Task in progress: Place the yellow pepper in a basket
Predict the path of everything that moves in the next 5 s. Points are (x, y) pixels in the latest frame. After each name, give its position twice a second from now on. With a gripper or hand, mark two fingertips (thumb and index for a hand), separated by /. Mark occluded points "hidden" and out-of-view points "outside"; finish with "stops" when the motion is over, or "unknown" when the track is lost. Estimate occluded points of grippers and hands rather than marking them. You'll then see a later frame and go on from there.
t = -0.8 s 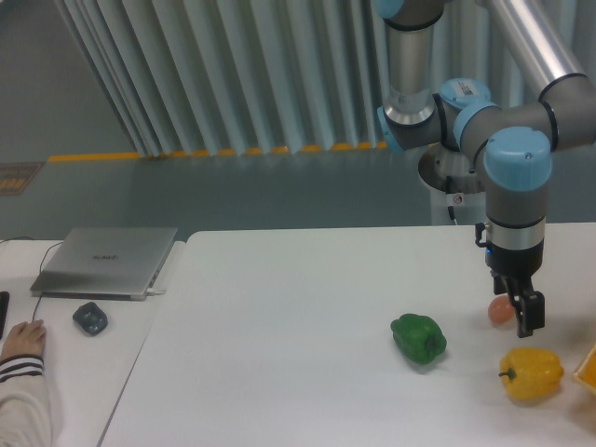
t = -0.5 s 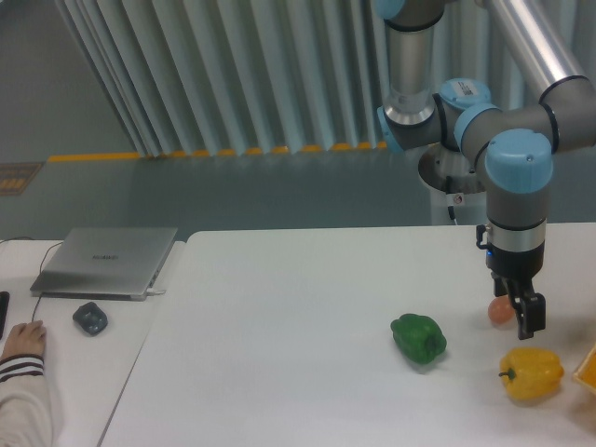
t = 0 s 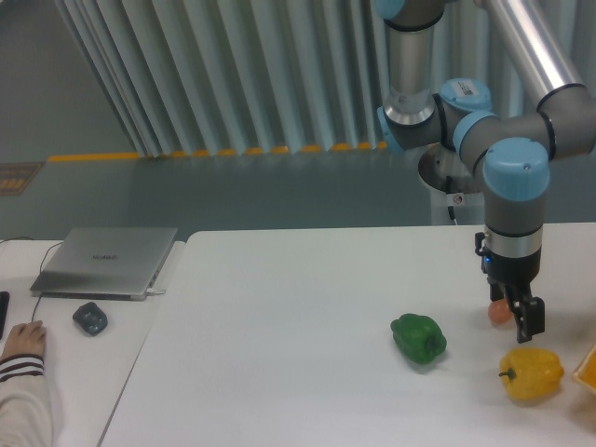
yellow bell pepper: (532, 373) (532, 373) (533, 375) (534, 376) (536, 378) (540, 381) (543, 384) (544, 385) (543, 386) (533, 381) (522, 374)
human hand: (6, 343)/(21, 323) (6, 343)/(21, 323) (5, 341)/(19, 318) (3, 338)/(17, 314) (3, 337)/(16, 311) outside outside outside outside outside outside
gripper: (522, 338)/(496, 300) (522, 345)/(492, 310) (541, 363)/(502, 332) (565, 378)/(524, 346) (562, 385)/(523, 351) (558, 383)/(518, 348) (569, 382)/(526, 349) (570, 384)/(525, 352) (561, 393)/(516, 363) (560, 392)/(516, 362) (551, 389)/(522, 369)

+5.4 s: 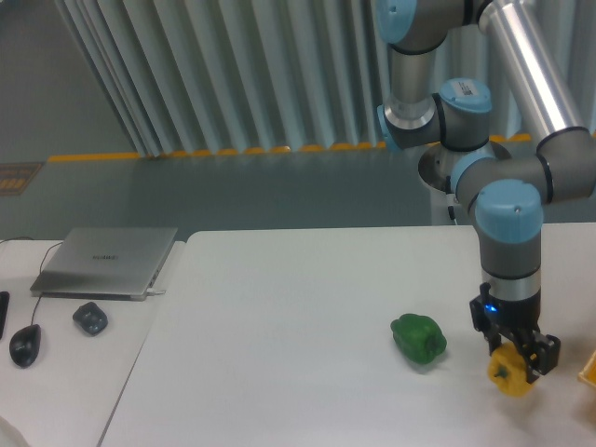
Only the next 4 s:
gripper: (531, 378)/(503, 358) (519, 353)/(495, 331) outside/(582, 302) outside outside outside outside outside outside/(574, 276)

